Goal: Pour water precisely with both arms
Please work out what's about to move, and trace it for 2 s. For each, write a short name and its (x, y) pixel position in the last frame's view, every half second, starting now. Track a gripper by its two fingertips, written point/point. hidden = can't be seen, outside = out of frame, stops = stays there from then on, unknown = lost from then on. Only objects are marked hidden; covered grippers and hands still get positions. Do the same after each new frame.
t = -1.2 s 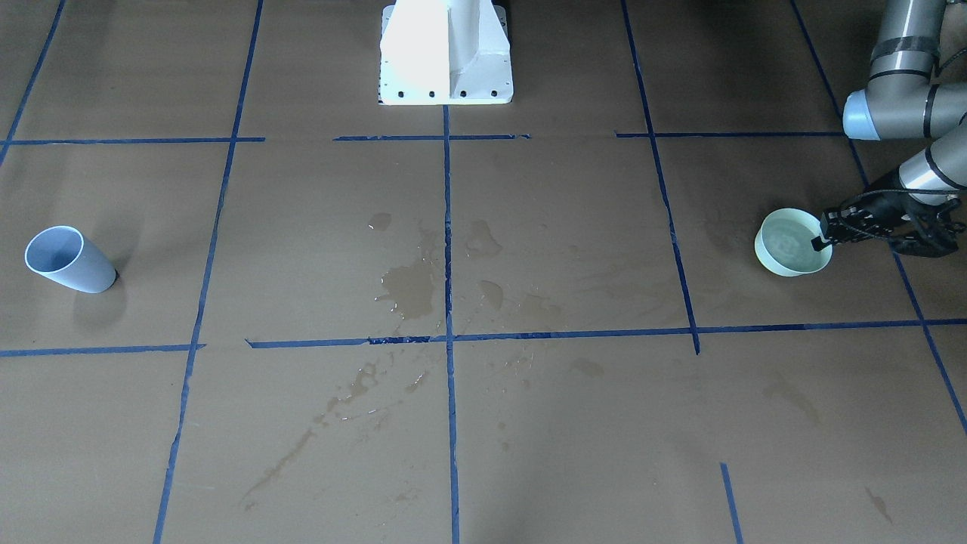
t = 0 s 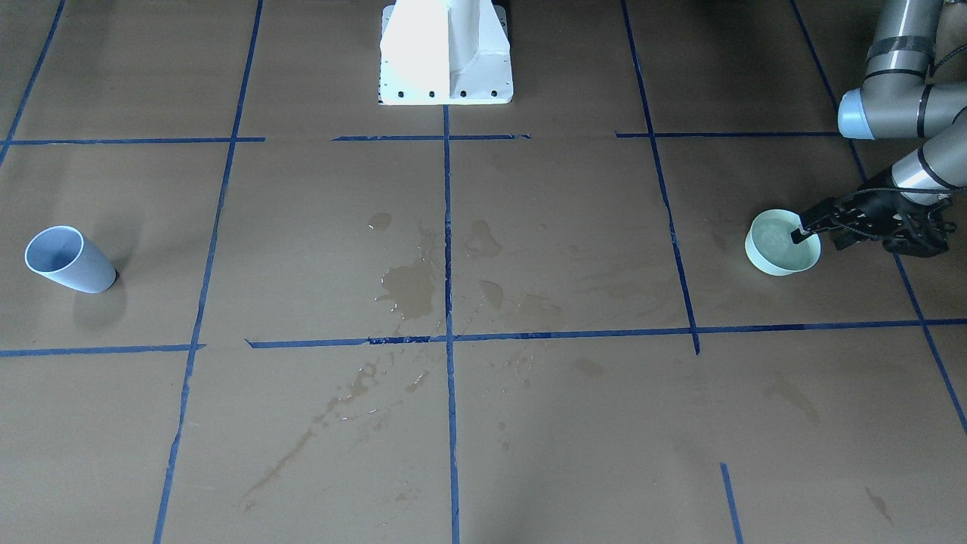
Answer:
robot's left gripper: (830, 247)/(792, 241) (880, 248)/(834, 238) outside/(935, 209) outside outside

